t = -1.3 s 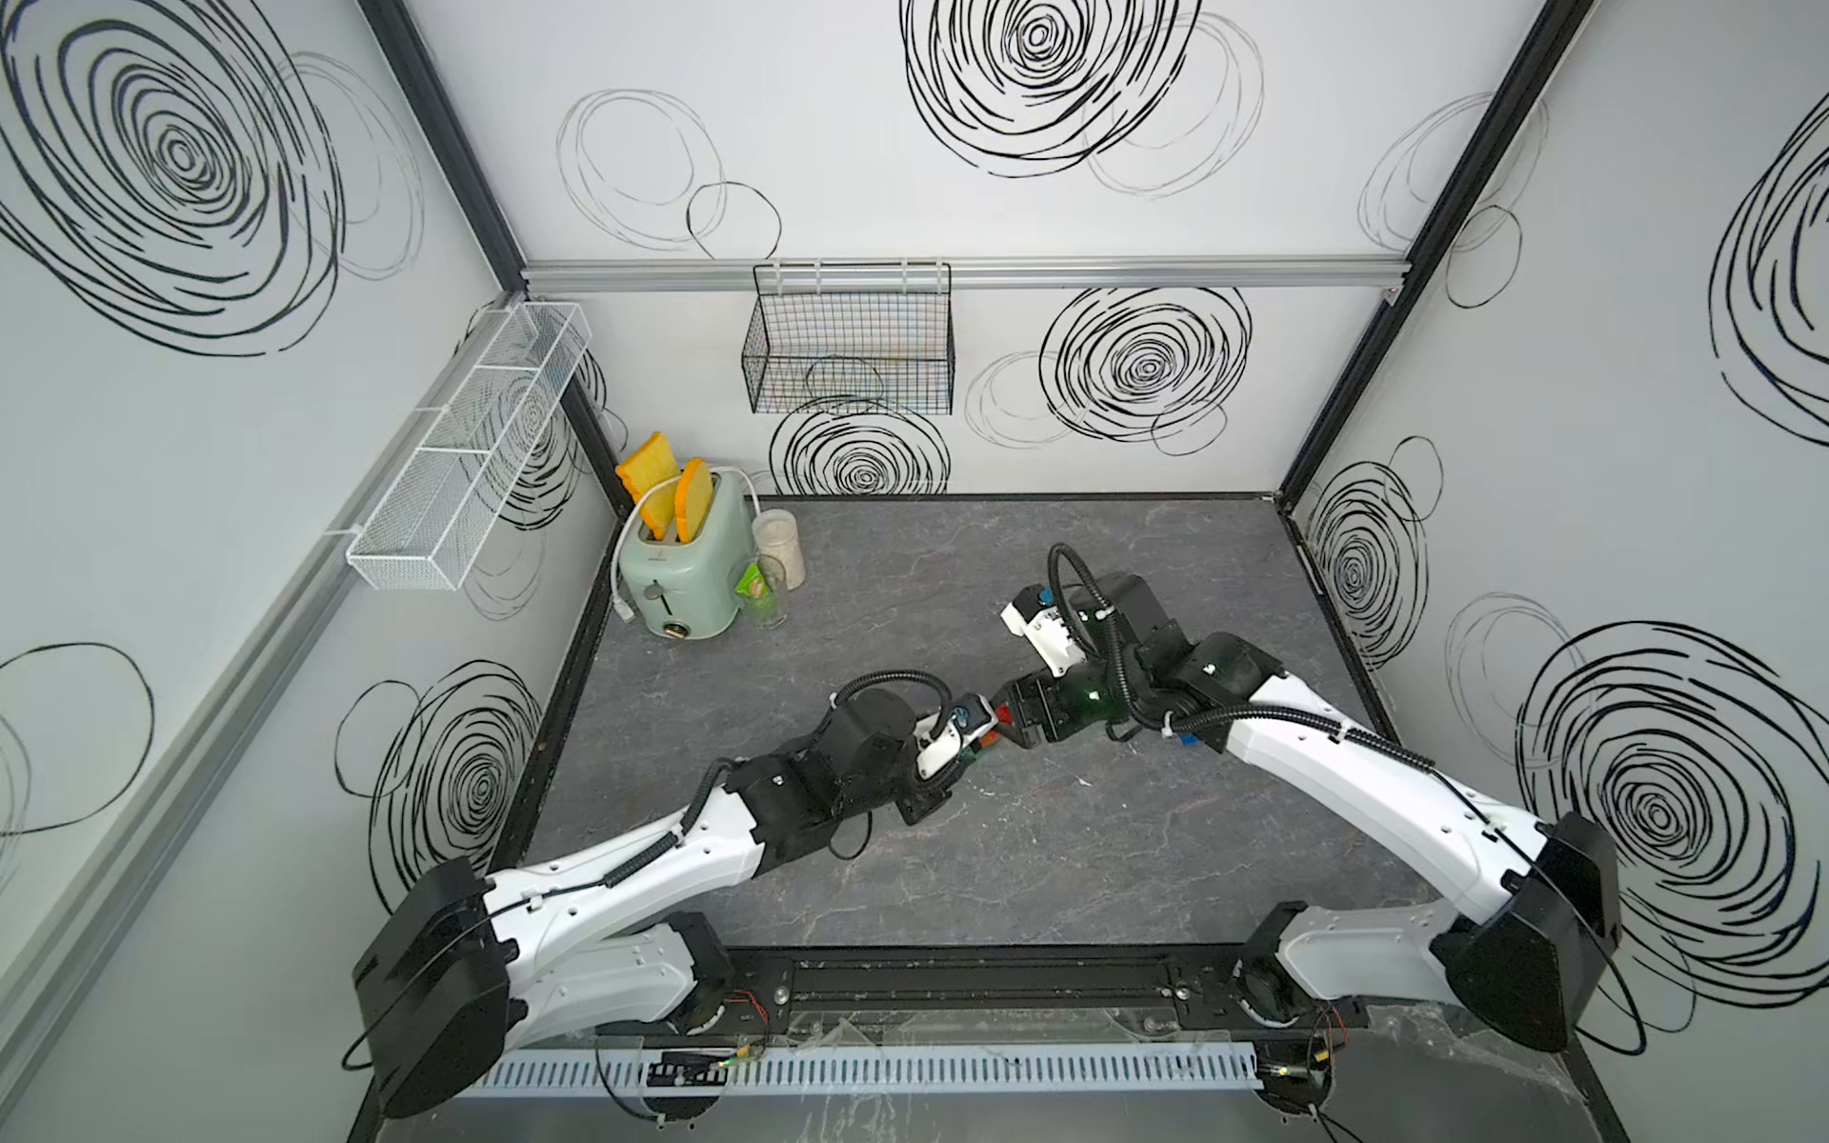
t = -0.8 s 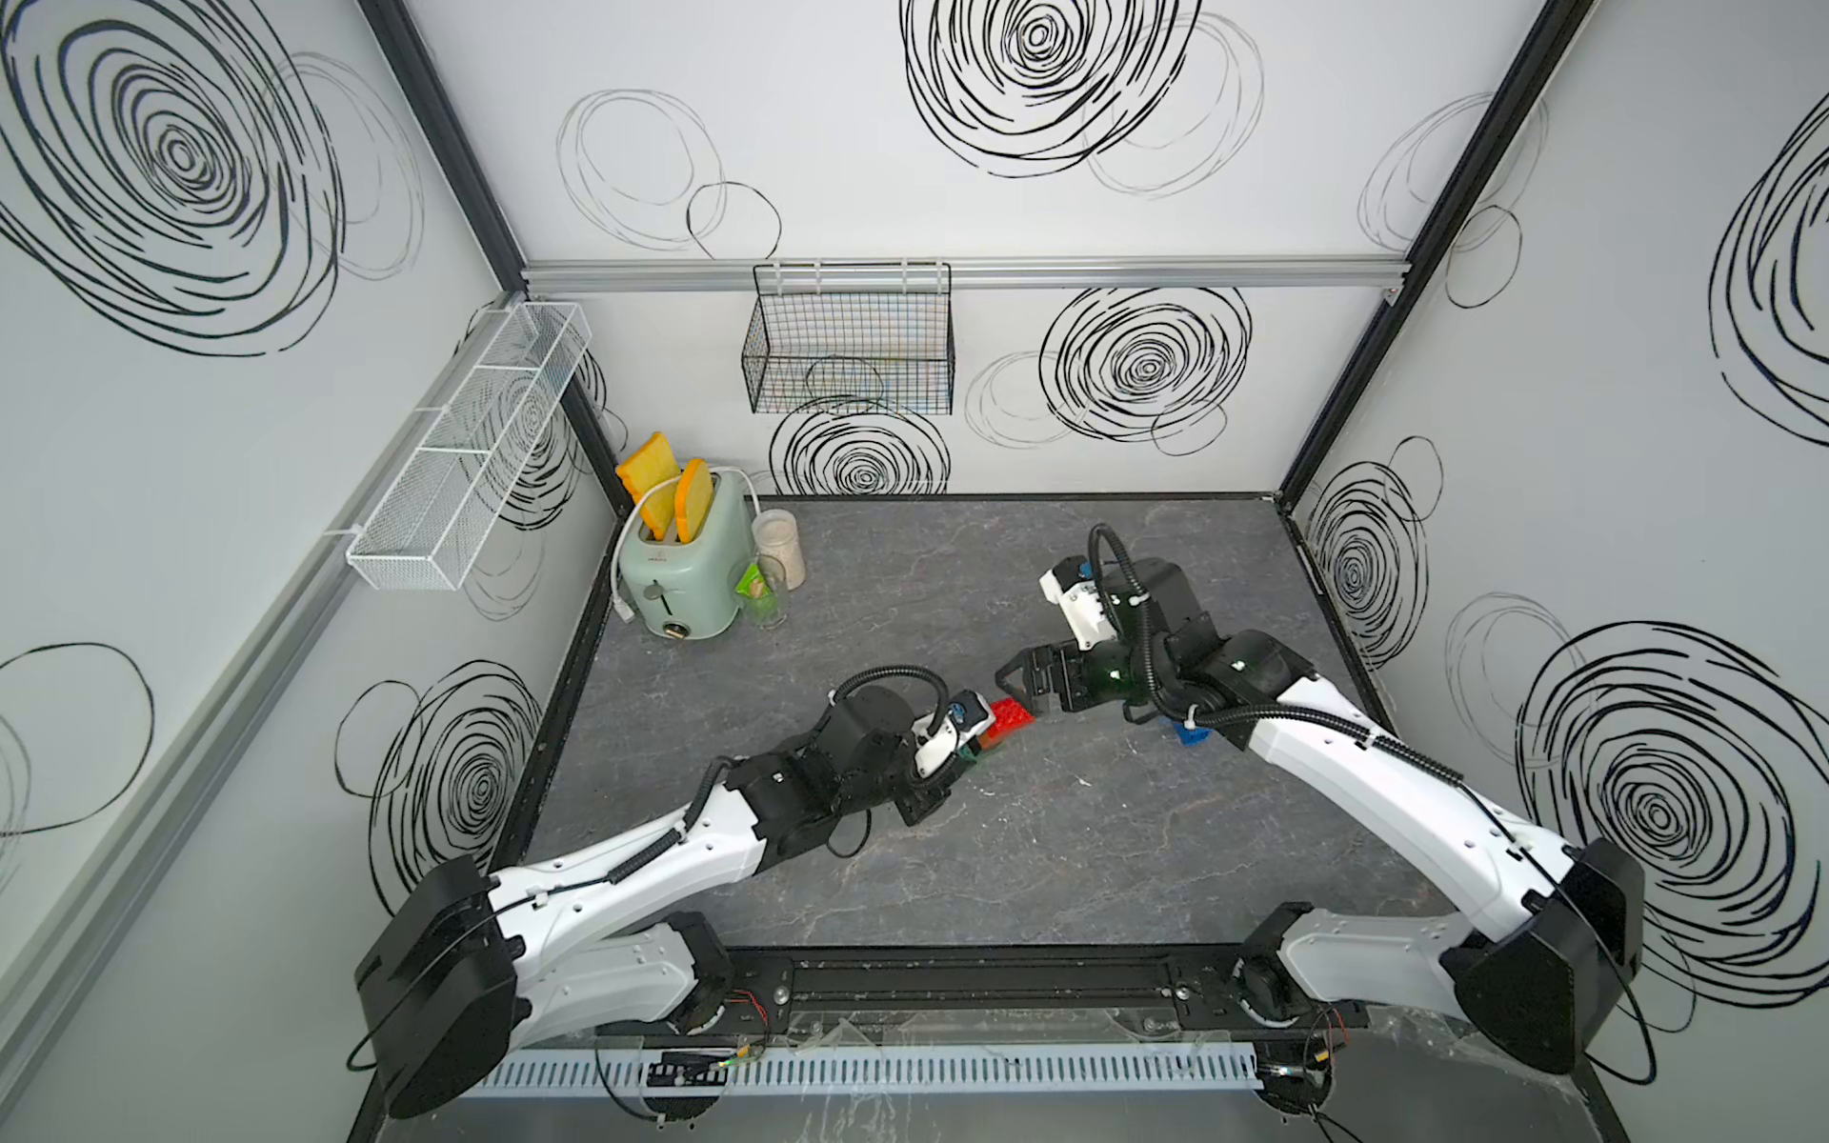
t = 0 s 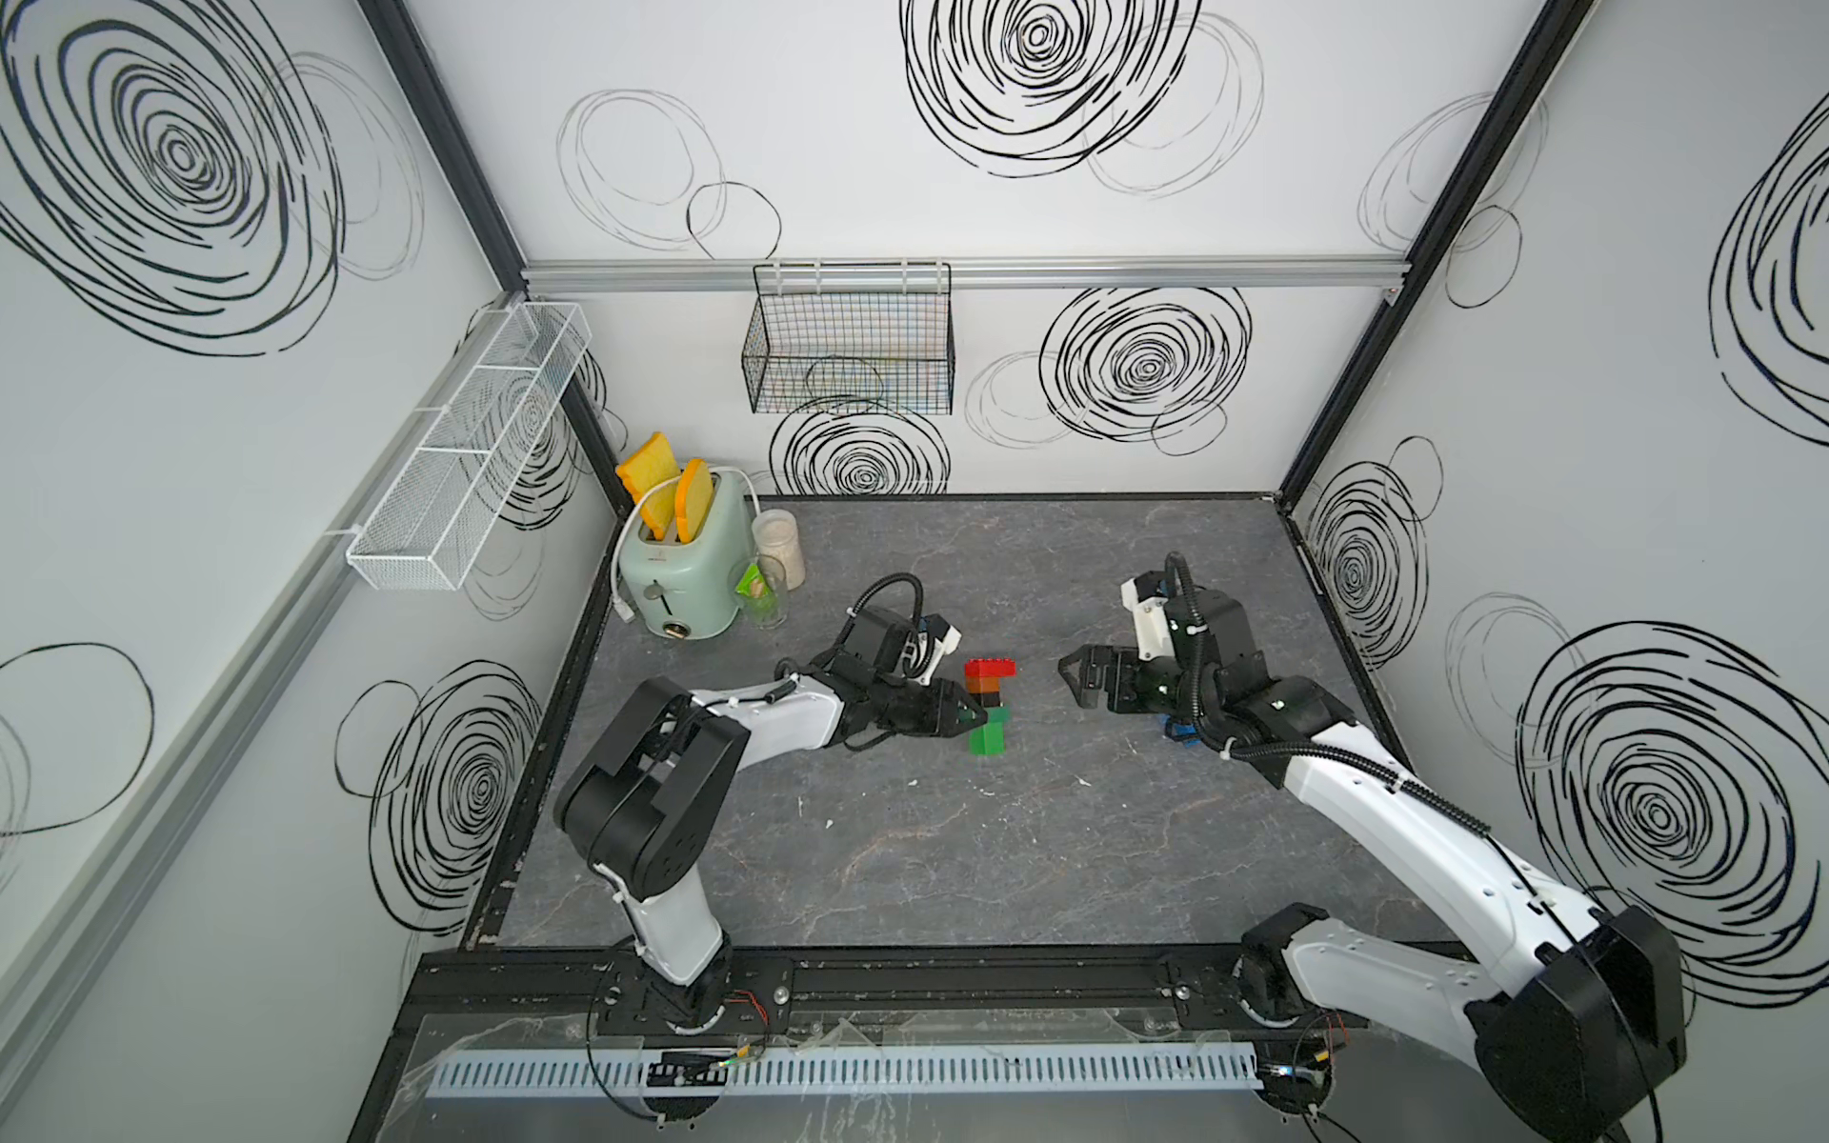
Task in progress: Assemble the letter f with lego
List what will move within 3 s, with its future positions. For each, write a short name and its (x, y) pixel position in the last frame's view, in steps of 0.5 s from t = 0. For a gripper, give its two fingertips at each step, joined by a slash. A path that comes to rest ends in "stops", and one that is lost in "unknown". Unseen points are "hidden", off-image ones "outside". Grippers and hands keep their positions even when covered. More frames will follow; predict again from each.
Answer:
left gripper: (992, 694)/(989, 717) (990, 694)/(989, 716) (969, 689)/(974, 712) (822, 602)/(840, 638) (731, 603)/(775, 629) (702, 652)/(771, 657) (697, 643)/(769, 646)
right gripper: (1060, 663)/(1080, 706) (1059, 666)/(1080, 709) (1056, 666)/(1076, 707) (1089, 622)/(1099, 660) (1136, 623)/(1139, 666) (1171, 652)/(1171, 701) (1169, 654)/(1169, 706)

